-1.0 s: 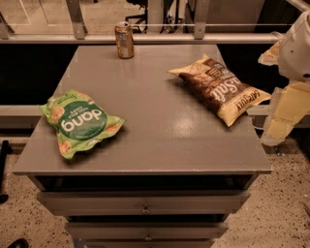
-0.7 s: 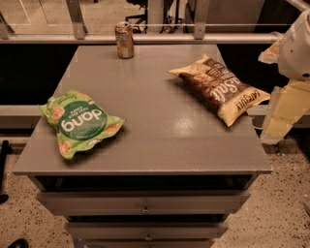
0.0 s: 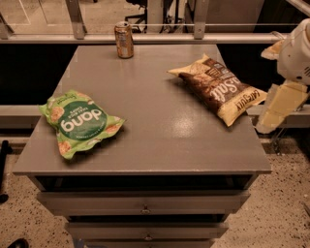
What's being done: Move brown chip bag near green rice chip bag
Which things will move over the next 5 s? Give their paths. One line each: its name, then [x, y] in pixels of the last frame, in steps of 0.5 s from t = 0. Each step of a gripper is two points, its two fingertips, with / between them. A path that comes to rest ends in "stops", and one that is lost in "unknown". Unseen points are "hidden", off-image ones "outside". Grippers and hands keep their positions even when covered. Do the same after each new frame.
brown chip bag: [219, 89] [220, 89] [220, 89] [220, 88] [218, 84] [214, 80] [206, 77] [201, 75] [184, 72] [167, 78] [150, 93]
robot gripper: [262, 130]/[262, 55] [244, 112]/[260, 49] [230, 104]/[253, 50] [222, 101]/[241, 65] [217, 97]/[222, 84] [216, 88]/[219, 78] [210, 76]/[213, 68] [205, 74]/[209, 66] [189, 72]/[193, 63] [173, 78]/[177, 69] [158, 93]/[161, 83]

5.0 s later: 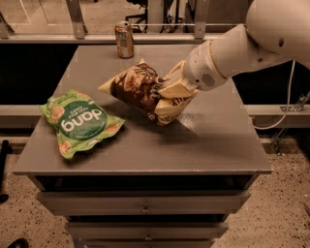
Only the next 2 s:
brown chip bag: [150, 93] [133, 101] [126, 105] [124, 108] [124, 108]
robot gripper: [158, 93]/[161, 83] [145, 102]/[148, 92] [139, 114]/[143, 93] [146, 124]/[155, 85] [173, 124]/[192, 64]

